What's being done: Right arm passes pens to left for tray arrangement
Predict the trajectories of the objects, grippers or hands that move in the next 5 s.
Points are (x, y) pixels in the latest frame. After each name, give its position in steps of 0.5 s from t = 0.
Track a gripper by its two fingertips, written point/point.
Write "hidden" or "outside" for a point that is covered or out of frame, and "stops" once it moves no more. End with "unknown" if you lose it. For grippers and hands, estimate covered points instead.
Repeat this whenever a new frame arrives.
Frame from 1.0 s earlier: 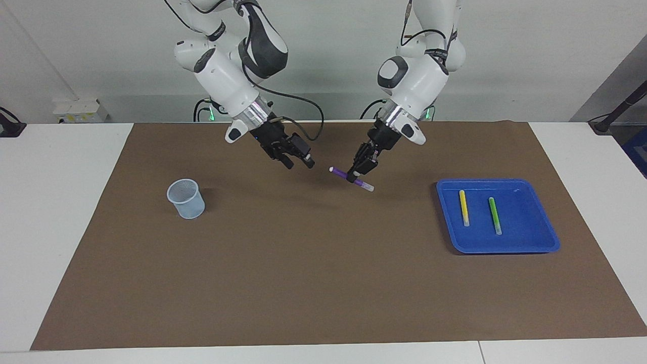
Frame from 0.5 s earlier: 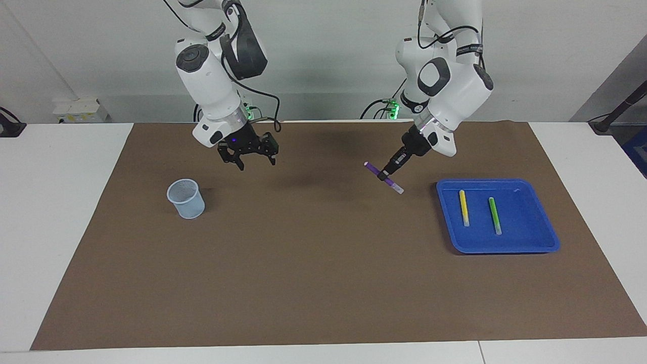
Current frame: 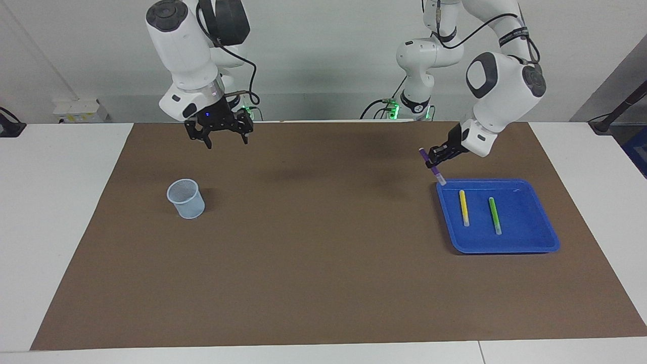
purple pen: (433, 167) (481, 162) (501, 171) (507, 185) (509, 198) (510, 206) stops
robot's left gripper: (427, 167)/(431, 166) (479, 159)/(484, 159) (501, 168)/(506, 168) (504, 183)/(509, 183) (506, 197)/(510, 197) (507, 205)/(512, 205) (501, 204)/(523, 205) (510, 198)/(537, 199) (510, 190)/(540, 189) (494, 179)/(524, 176) (487, 153)/(519, 150)
robot's right gripper: (213, 147)/(246, 143) (192, 151)/(227, 147) (170, 139)/(207, 136) (163, 138)/(201, 135) stops

